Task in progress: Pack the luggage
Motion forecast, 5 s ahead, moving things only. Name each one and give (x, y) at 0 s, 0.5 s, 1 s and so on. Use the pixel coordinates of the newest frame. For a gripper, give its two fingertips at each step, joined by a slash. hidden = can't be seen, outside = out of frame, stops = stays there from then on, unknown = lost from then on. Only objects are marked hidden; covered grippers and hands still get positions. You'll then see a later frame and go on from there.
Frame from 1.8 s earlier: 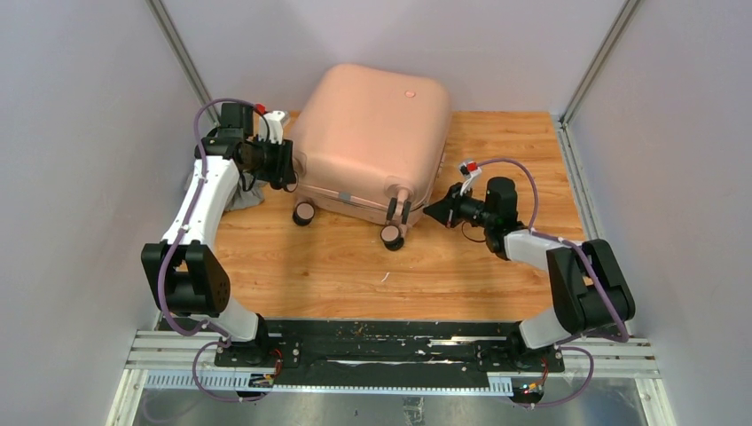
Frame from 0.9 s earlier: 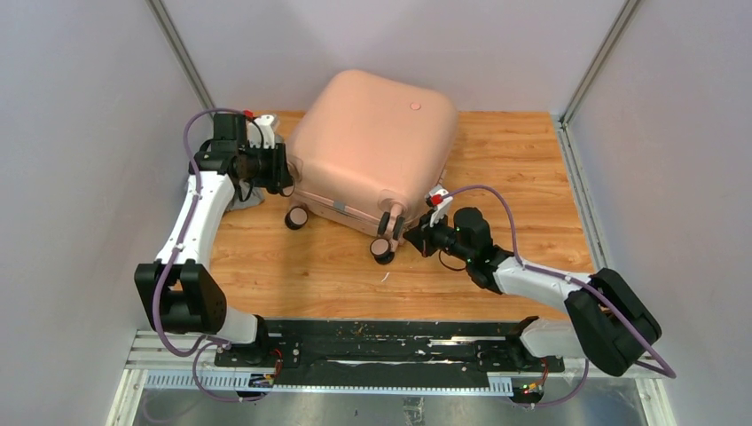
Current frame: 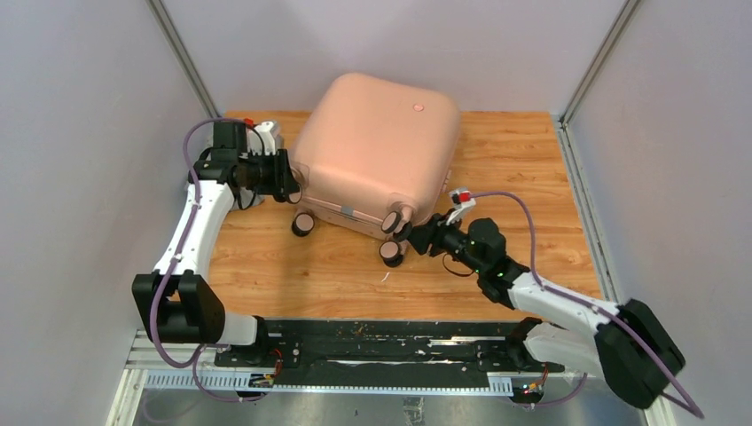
robot's left gripper: (286, 187)/(299, 187) (287, 202)/(300, 204) (302, 216)/(315, 221) (296, 187)/(317, 209) (284, 207)/(303, 232) (294, 214)/(308, 241) (311, 198)/(325, 225) (290, 189)/(309, 213) (286, 197)/(307, 219) stops
robot's right gripper: (403, 231)/(413, 227) (439, 209)/(450, 212) (445, 154)/(453, 157) (449, 145)/(467, 152) (470, 227)/(487, 231) (444, 238)/(457, 242) (437, 200)/(449, 207) (437, 204)/(450, 209) (447, 215)/(461, 213) (437, 199)/(446, 196) (437, 192)/(437, 192)

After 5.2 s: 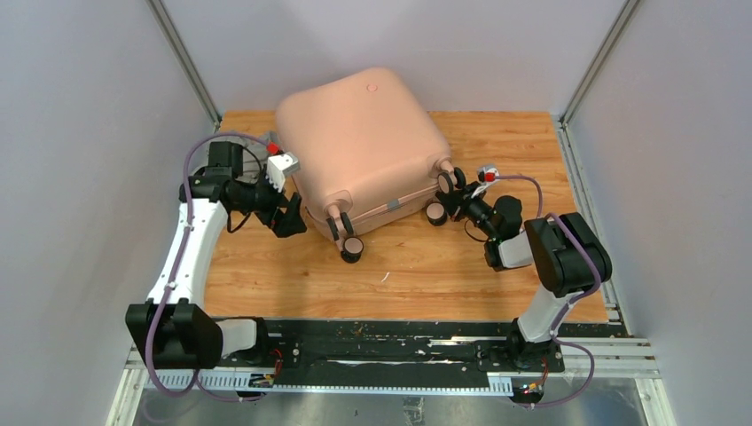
pink hard-shell suitcase: (364, 153) (362, 153) (363, 153) (366, 153) (373, 151) (385, 146) (394, 144) stops
robot's left gripper: (288, 207)/(307, 228) (305, 205)/(321, 226) (308, 208)/(325, 228) (317, 211)/(334, 230) (327, 211)/(344, 229) (344, 210)/(361, 225) (381, 198)/(392, 217) (335, 155)/(352, 178) (299, 142)/(320, 155) (280, 126)/(305, 131) (271, 116)/(298, 112)
robot's right gripper: (437, 192)/(437, 192) (433, 195)/(433, 195) (410, 208)/(410, 208) (388, 220)/(388, 220) (360, 237)/(360, 237) (360, 237)/(360, 237) (332, 245)/(332, 245) (409, 224)/(425, 222) (407, 239)/(421, 236) (392, 230)/(405, 228) (393, 222)/(396, 222)

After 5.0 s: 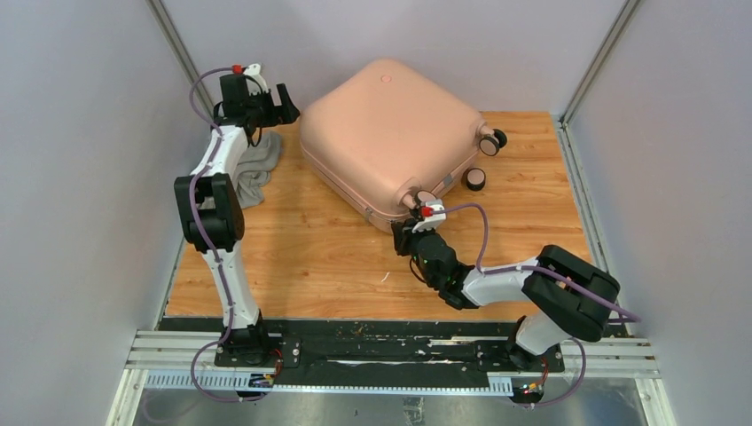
pink hard-shell suitcase: (394, 145) (394, 145) (397, 147) (398, 151) (377, 154) (377, 168) (378, 171) (378, 171) (378, 171) (373, 165) (368, 158)
robot's left gripper: (272, 116)/(298, 112) (281, 122)/(305, 117) (290, 129)/(311, 126) (296, 139)/(317, 145) (273, 158)/(295, 168) (263, 169)/(287, 177) (263, 171)/(288, 176) (265, 175)/(288, 179) (266, 176)/(289, 180) (265, 175)/(288, 180) (260, 177)/(283, 180)
robot's right gripper: (392, 223)/(396, 222) (420, 227)/(429, 229) (459, 191)/(463, 193) (458, 181)/(462, 182) (443, 170)/(450, 172) (473, 194)/(495, 203) (480, 241)/(496, 249) (452, 238)/(460, 244) (442, 209)/(450, 215) (439, 175)/(447, 181) (446, 168)/(460, 175)

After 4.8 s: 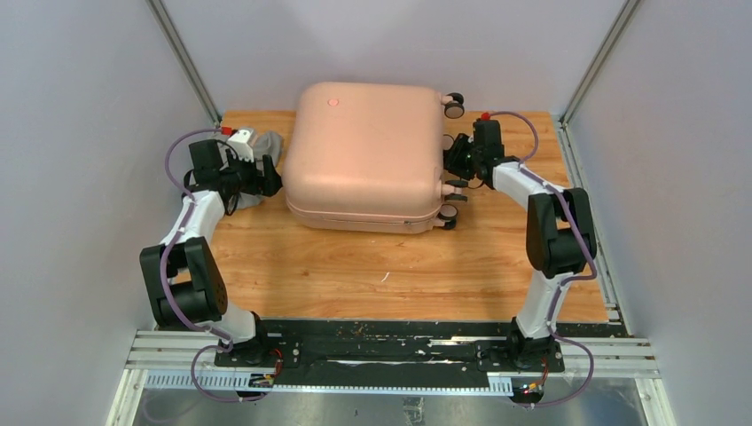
robot's right gripper: (437, 164)/(447, 170) (486, 197)/(502, 207) (431, 245)/(444, 242) (423, 228)/(436, 224) (424, 218)/(434, 215) (427, 217)/(428, 217) (427, 217)/(427, 217) (423, 222)/(423, 222) (414, 225)/(415, 225) (441, 188)/(463, 186) (464, 148)/(480, 152)

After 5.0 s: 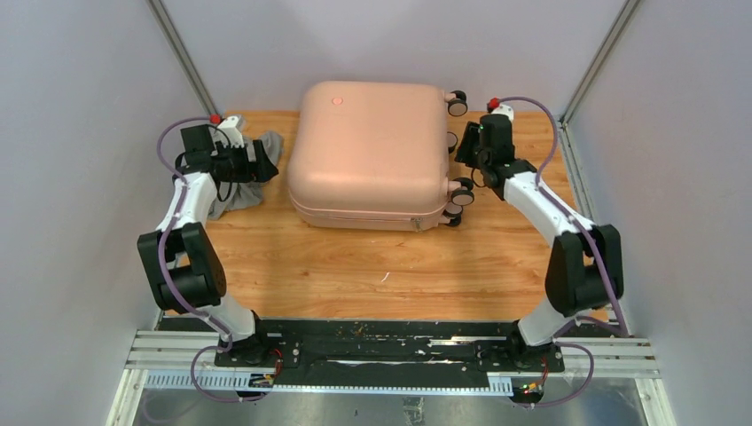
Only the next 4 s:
pink hard-shell suitcase: (371, 157) (378, 163) (385, 169) stops
robot's left gripper: (254, 170)/(278, 171) (275, 164)/(299, 165) (286, 161)/(310, 166) (282, 170)/(307, 177) (280, 173)/(306, 181) (259, 176)/(288, 182) (267, 210)/(295, 214) (272, 210)/(301, 219) (265, 201)/(297, 208)
robot's right gripper: (460, 149)/(475, 153) (450, 164)/(459, 166) (459, 183)/(466, 185) (460, 190)/(467, 191) (463, 180)/(475, 182) (520, 186)/(543, 198) (528, 219)/(550, 229) (511, 228)/(543, 237) (500, 208)/(534, 213)

